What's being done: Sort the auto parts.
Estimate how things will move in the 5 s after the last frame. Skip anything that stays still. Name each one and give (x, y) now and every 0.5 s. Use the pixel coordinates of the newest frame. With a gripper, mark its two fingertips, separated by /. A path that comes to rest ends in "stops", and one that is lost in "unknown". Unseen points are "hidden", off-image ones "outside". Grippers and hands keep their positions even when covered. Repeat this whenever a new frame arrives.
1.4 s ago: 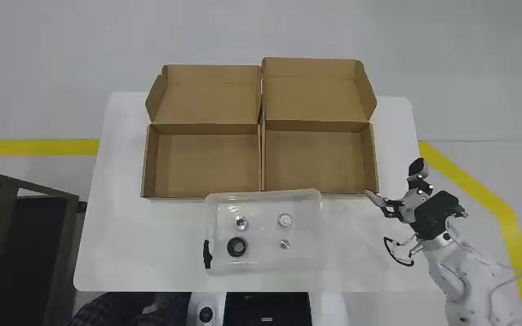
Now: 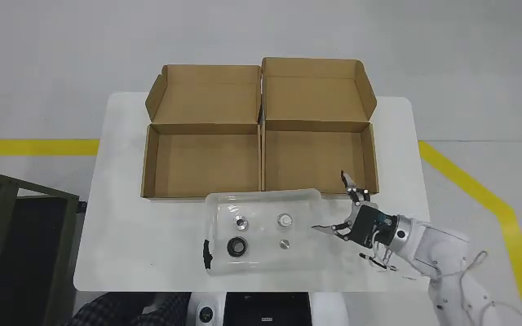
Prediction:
white plastic bottle: (285, 220) (285, 220) (285, 220) (285, 220) (285, 221) (281, 218) (290, 197) (313, 175) (326, 160) (317, 150) (304, 141)
robot's right gripper: (312, 230)/(337, 174) (288, 250)/(298, 192) (282, 253)/(289, 196) (281, 247)/(286, 199) (278, 236)/(281, 209) (274, 232)/(276, 215) (283, 204)/(290, 187) (311, 178)/(318, 162) (328, 161)/(333, 147) (313, 151)/(322, 138) (299, 139)/(309, 128)

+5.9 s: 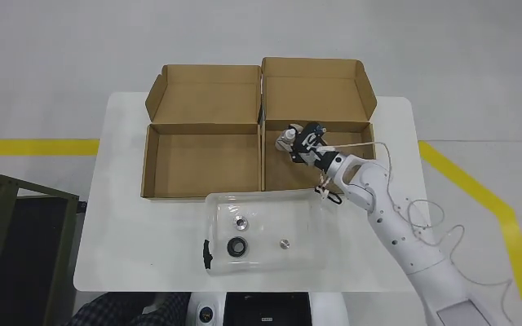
small silver-capped bottle: (285, 244) (285, 244) (285, 244) (285, 244) (285, 244) (285, 244) hidden hidden (280, 240) (279, 227) (277, 205)
robot's right gripper: (278, 141)/(287, 130) (273, 151)/(301, 117) (277, 182)/(306, 132) (277, 232)/(295, 174) (282, 255)/(293, 198) (281, 263)/(286, 208) (281, 260)/(282, 218) (281, 254)/(280, 226) (279, 246)/(278, 237) (267, 237)/(268, 228) (268, 211)/(271, 201)

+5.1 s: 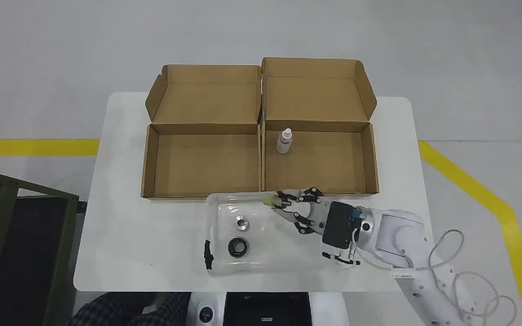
small silver-capped bottle: (277, 200) (294, 187) (295, 179) (296, 171) (297, 163) hidden hidden hidden (294, 161) stops
robot's right gripper: (272, 206)/(275, 195) (292, 191)/(295, 180) (294, 181)/(298, 171) (294, 165)/(298, 157) (290, 164)/(293, 157) (290, 163)/(293, 156) (287, 166)/(292, 153) (285, 171)/(293, 150) (271, 199)/(277, 169) (251, 224)/(254, 194) (247, 232)/(249, 203)

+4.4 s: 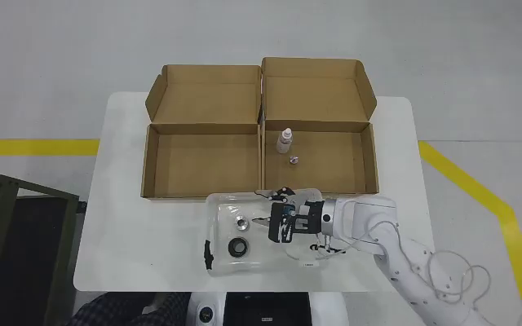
silver metal cylinder: (242, 223) (242, 223) (242, 223) (242, 223) (242, 221) (239, 221) (245, 215) (257, 203) (262, 197) (261, 193) (260, 189)
robot's right gripper: (253, 221)/(257, 190) (247, 231)/(249, 203) (245, 232)/(247, 205) (242, 234)/(243, 208) (237, 234)/(238, 210) (234, 230)/(234, 215) (233, 229)/(234, 212) (249, 215)/(251, 196) (260, 201)/(265, 181) (262, 197)/(266, 178) (261, 196)/(265, 178)

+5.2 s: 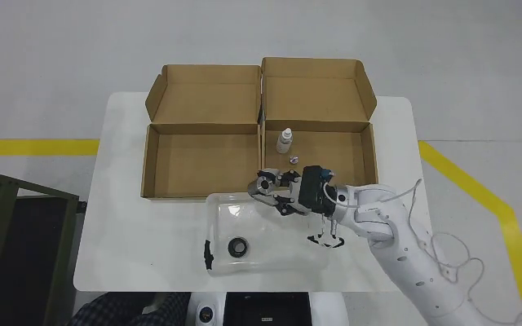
silver metal cylinder: (260, 187) (243, 170) (237, 150) (235, 140) (236, 140) hidden hidden (237, 146) stops
robot's right gripper: (253, 194)/(257, 177) (235, 177)/(240, 162) (227, 157)/(233, 144) (228, 146)/(234, 133) (229, 145)/(236, 133) (229, 150)/(236, 135) (220, 154)/(230, 132) (216, 184)/(224, 155) (234, 227)/(237, 190) (248, 258)/(245, 220) (247, 259)/(244, 221)

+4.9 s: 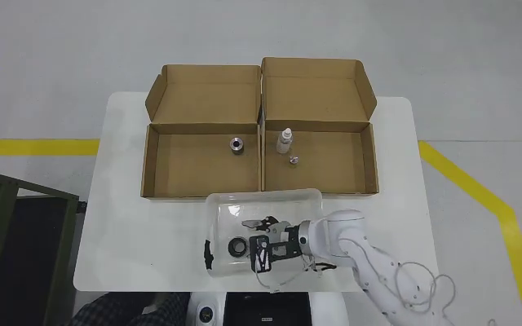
black hollow cylinder: (238, 247) (238, 247) (236, 244) (234, 240) (246, 223) (259, 206) (269, 190) (270, 181) (260, 174) (250, 170) (243, 167)
robot's right gripper: (248, 259)/(246, 221) (240, 264)/(235, 226) (233, 257)/(230, 235) (231, 253)/(228, 230) (235, 246)/(233, 220) (252, 220)/(254, 194) (266, 200)/(270, 176) (266, 192)/(272, 168) (253, 185)/(260, 163) (235, 177)/(244, 156) (225, 173)/(233, 153)

